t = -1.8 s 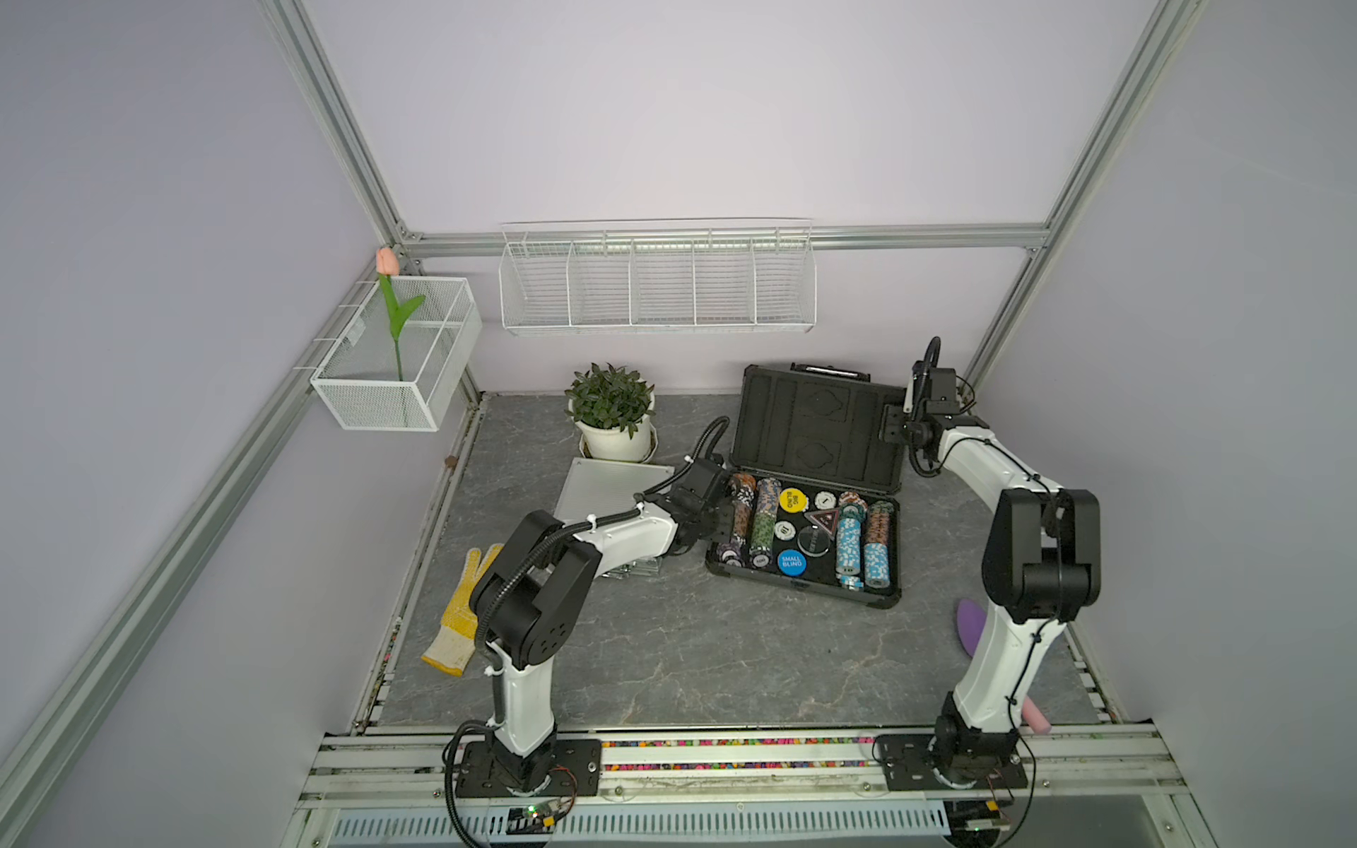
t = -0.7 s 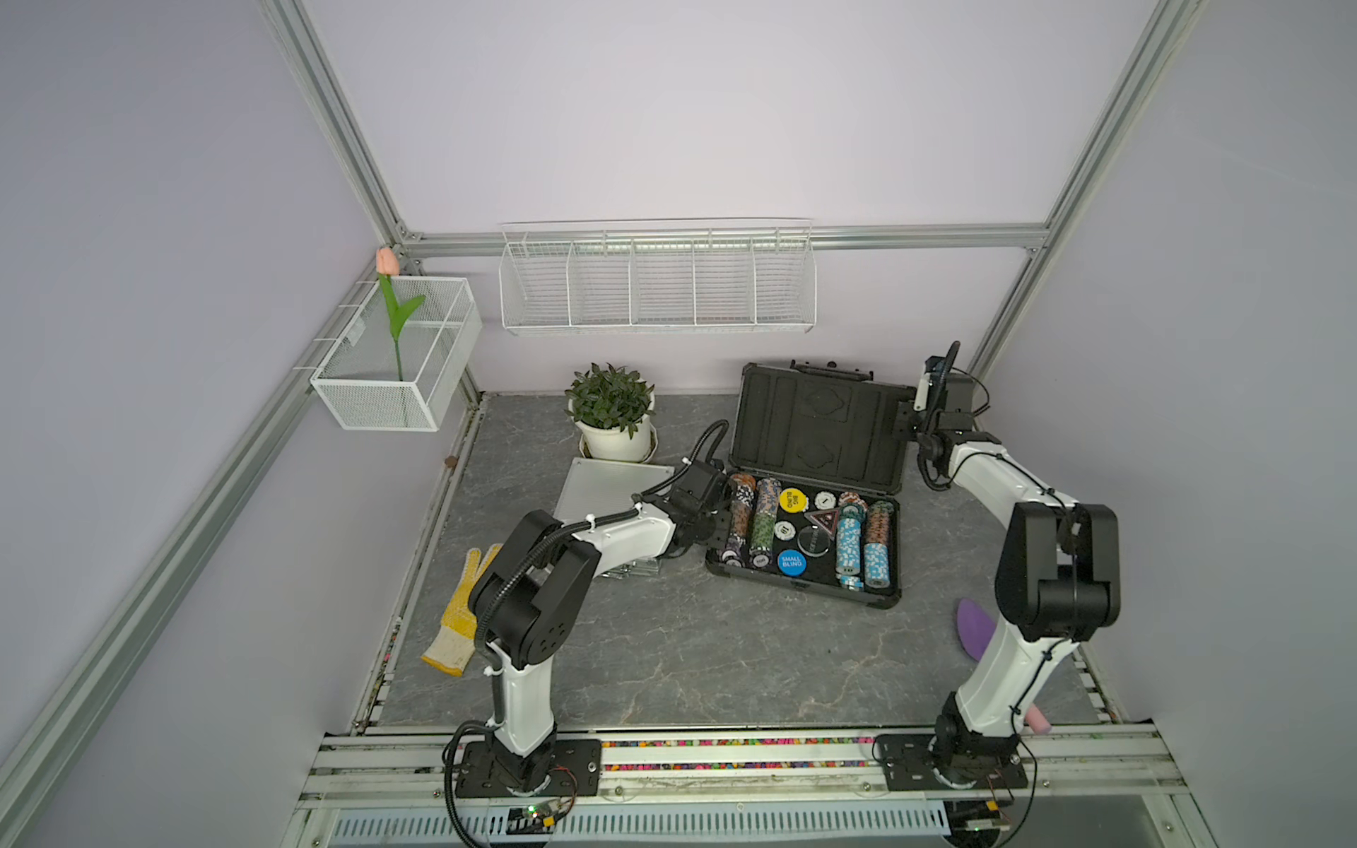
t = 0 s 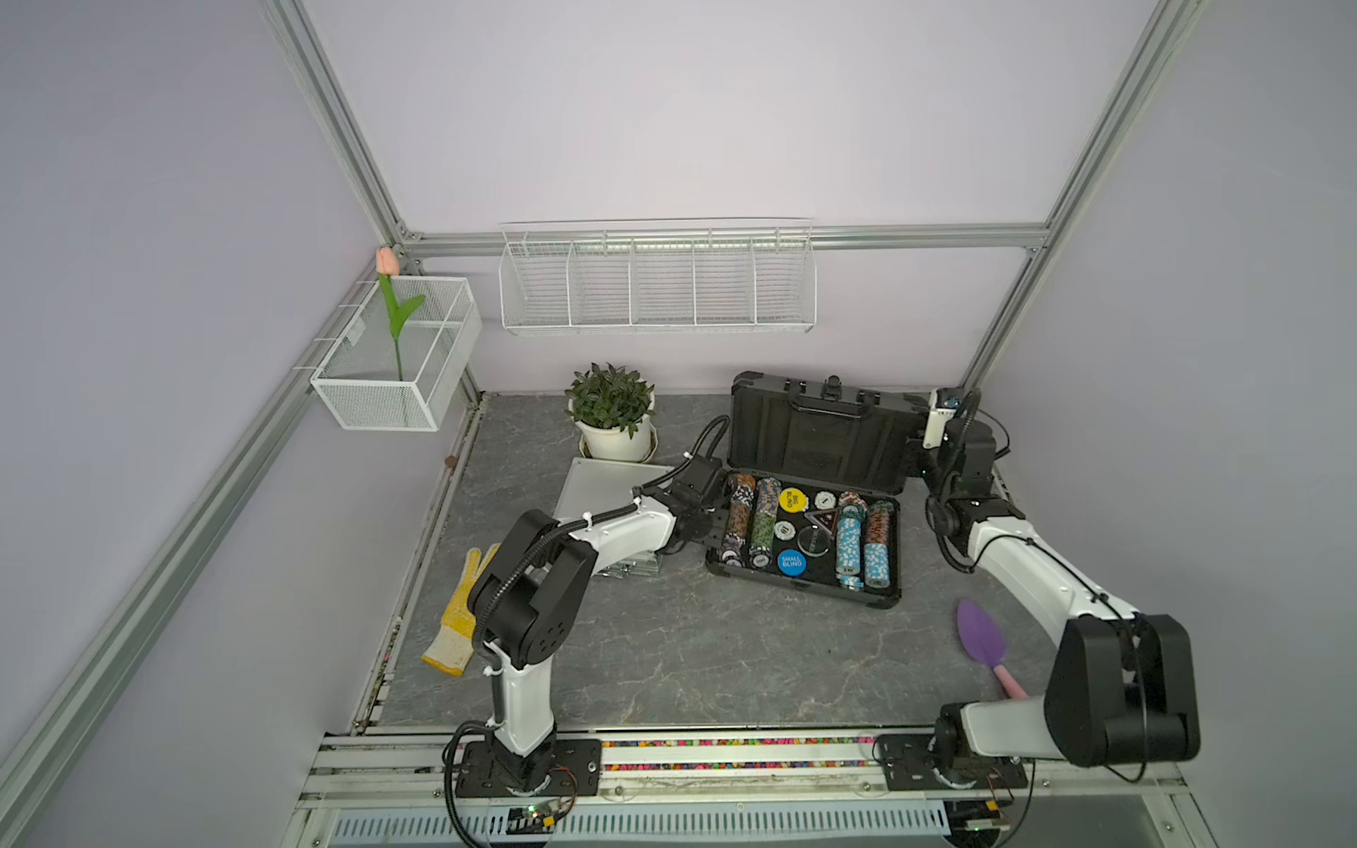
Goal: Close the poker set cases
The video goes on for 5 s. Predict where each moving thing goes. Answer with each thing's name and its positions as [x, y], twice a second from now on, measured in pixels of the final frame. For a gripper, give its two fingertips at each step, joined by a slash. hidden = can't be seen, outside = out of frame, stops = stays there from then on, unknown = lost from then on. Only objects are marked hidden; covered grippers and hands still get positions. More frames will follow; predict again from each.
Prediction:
black poker set case: [814, 490] [799, 503] [795, 518] [795, 528] [795, 530] [795, 529] [796, 528] [798, 527] [801, 521] [808, 508] [812, 499]
robot's left gripper: [699, 522]/[723, 529] [697, 490]/[725, 496] [697, 486]/[728, 491] [697, 491]/[728, 497] [697, 492]/[727, 499] [695, 493]/[726, 500] stops
robot's right gripper: [914, 431]/[920, 431] [896, 451]/[902, 451] [896, 478]/[902, 478] [886, 515]/[902, 514] [868, 531]/[904, 528] [823, 568]/[854, 556] [761, 615]/[787, 592] [744, 610]/[770, 590] [744, 592]/[773, 576] [759, 565]/[789, 553] [758, 566]/[788, 553]

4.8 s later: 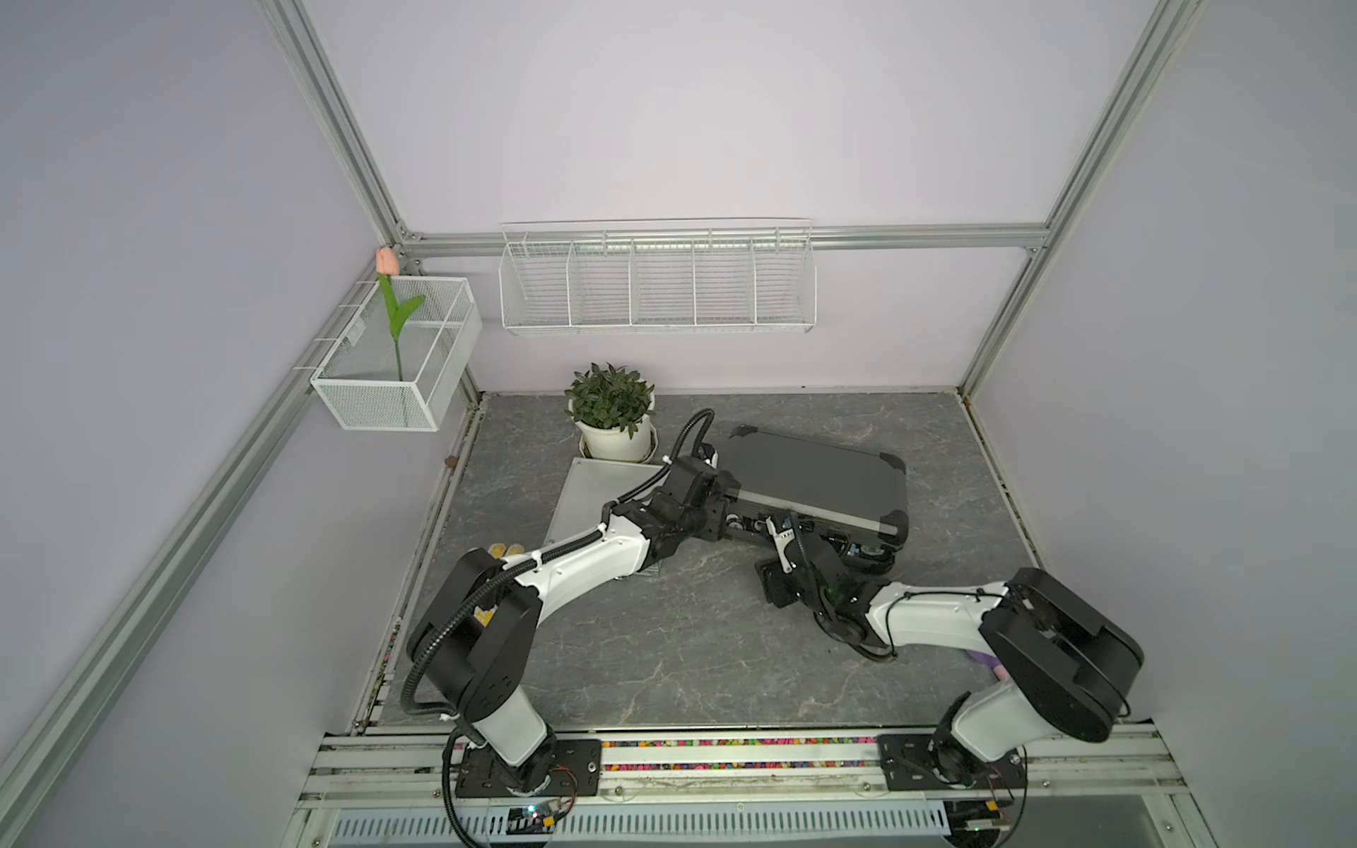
robot's right gripper: [758, 566]/[788, 553] [759, 564]/[790, 551] [760, 561]/[792, 547] [761, 561]/[793, 547] [764, 564]/[797, 550] [785, 573]/[821, 559] [807, 560]/[850, 552] [804, 545]/[842, 541] [806, 543]/[833, 541] [807, 545]/[832, 542] [805, 563]/[830, 561]

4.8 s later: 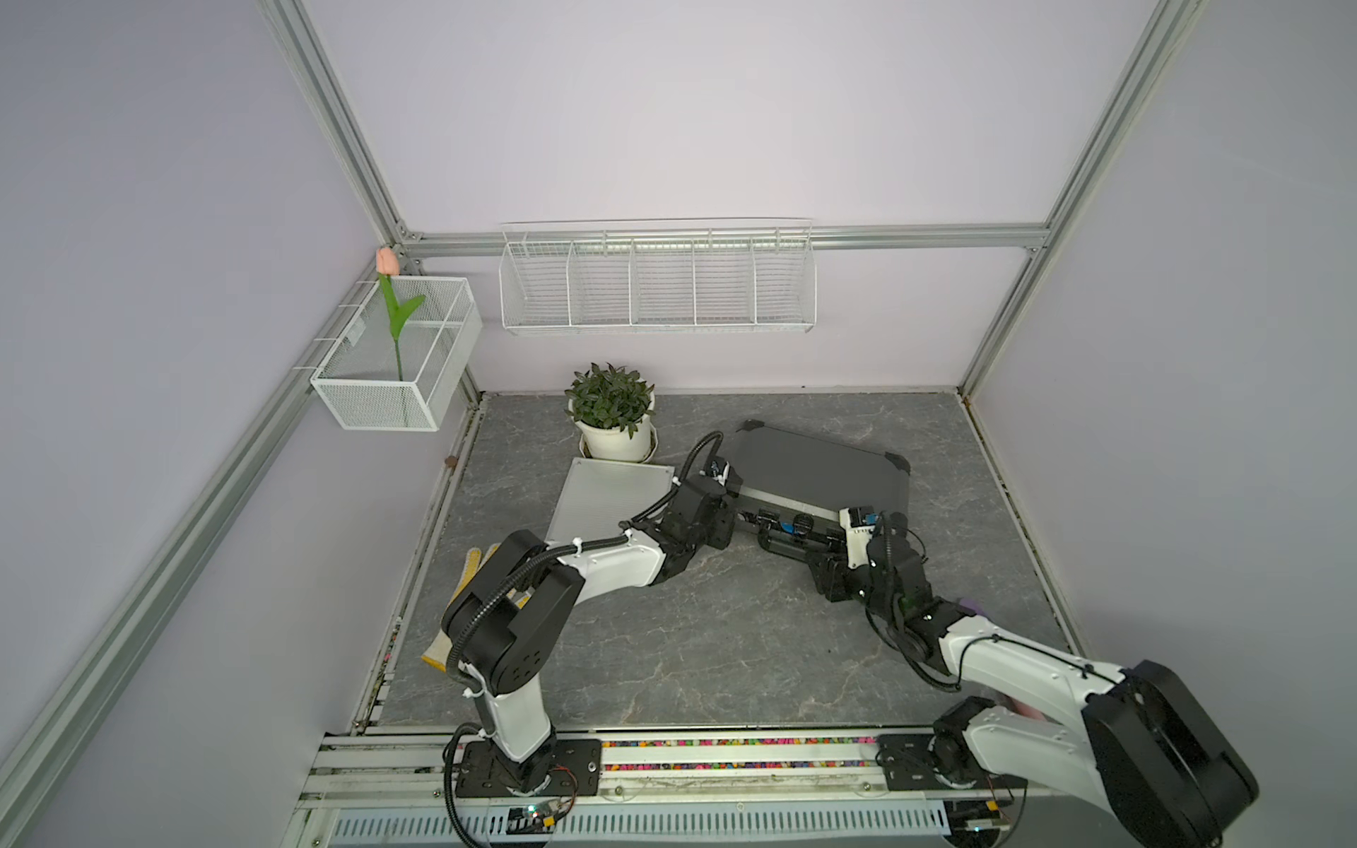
robot's left gripper: [703, 501]/[732, 511] [700, 500]/[729, 510] [707, 480]/[738, 491] [724, 457]/[756, 469] [732, 463]/[764, 473] stops
robot's right gripper: [807, 556]/[832, 554] [803, 573]/[836, 569] [812, 563]/[853, 556] [813, 537]/[859, 531] [813, 542]/[859, 537] [810, 543]/[855, 537] [804, 535]/[848, 520] [798, 538]/[834, 503] [792, 562]/[818, 518] [787, 553]/[810, 509] [788, 547]/[809, 506]

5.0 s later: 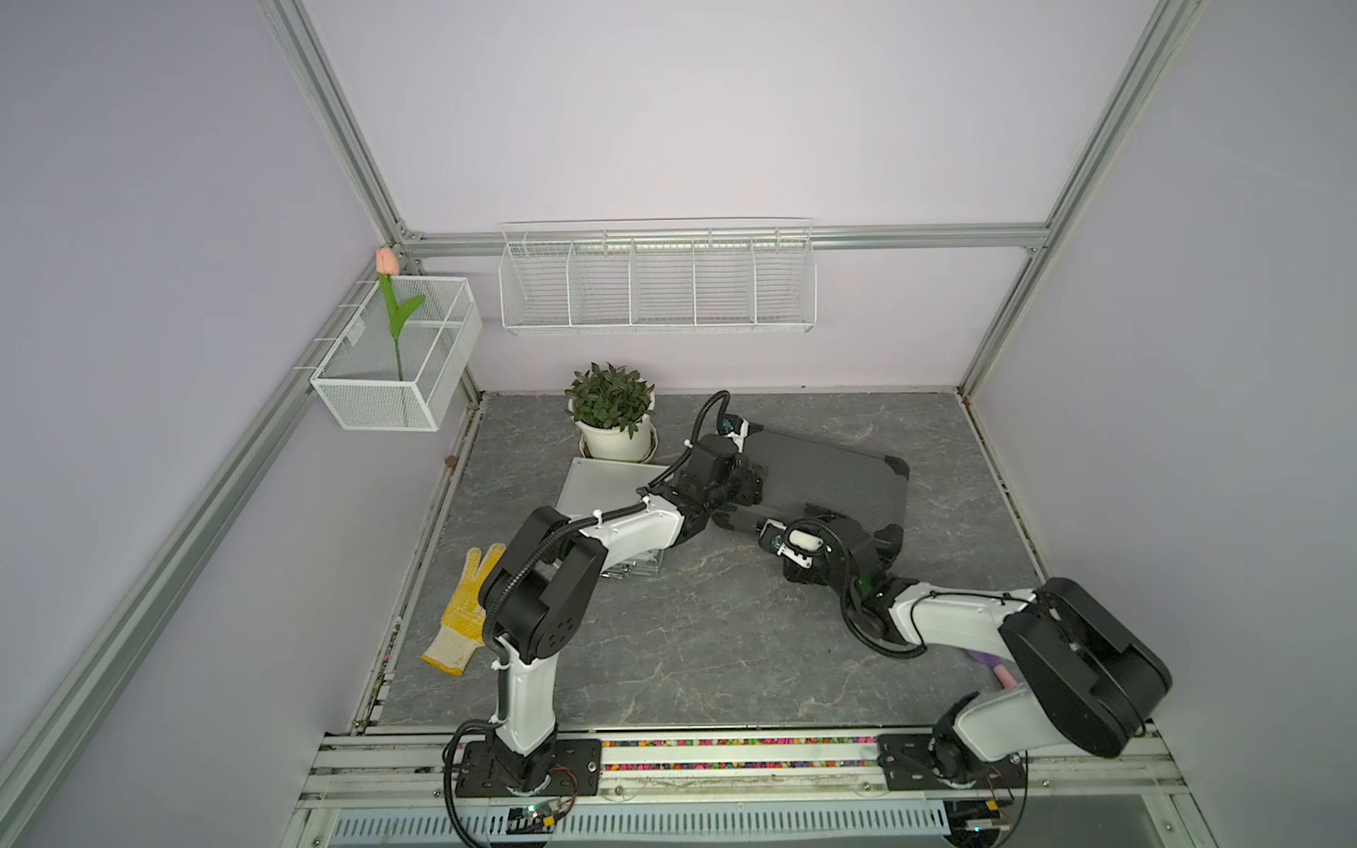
robot's left gripper: [734, 466]/[767, 473] [734, 466]/[767, 473] [733, 467]/[766, 474] [732, 467]/[765, 475] [732, 467]/[765, 475] [732, 468]/[765, 475] [718, 475]/[755, 483] [677, 467]/[729, 477] [609, 504]/[665, 506] [521, 532]/[576, 516] [486, 526]/[539, 505]
robot's right gripper: [788, 547]/[809, 506] [790, 540]/[811, 502] [787, 534]/[802, 505] [787, 532]/[796, 507] [787, 530]/[793, 508] [786, 523]/[791, 505] [790, 520]/[813, 485] [778, 544]/[807, 502] [780, 525]/[812, 486] [785, 516]/[817, 483] [814, 513]/[856, 491]

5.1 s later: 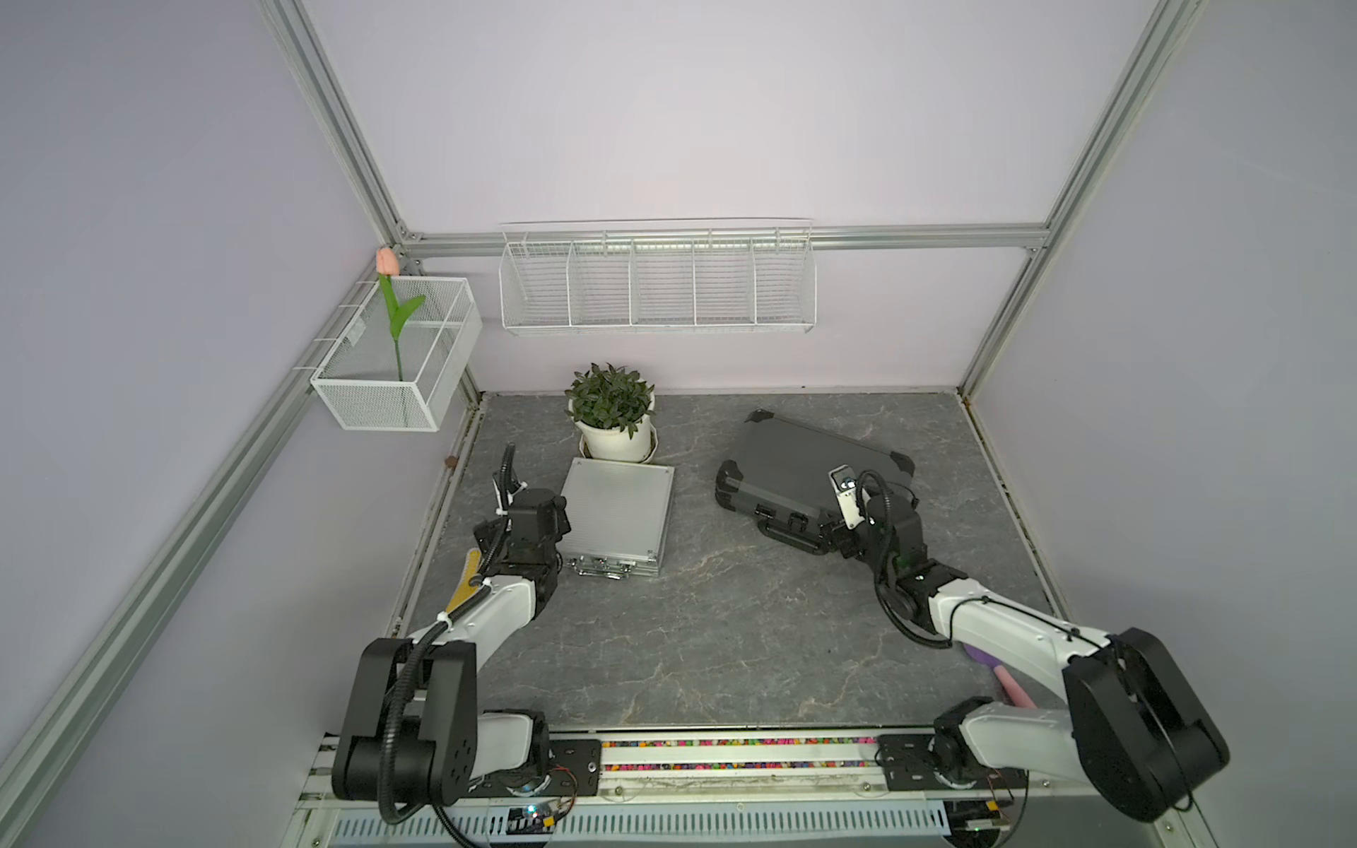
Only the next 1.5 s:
robot's right gripper: [823, 510]/[867, 490] [864, 495]/[913, 490] [900, 482]/[950, 487] [892, 480]/[940, 483]

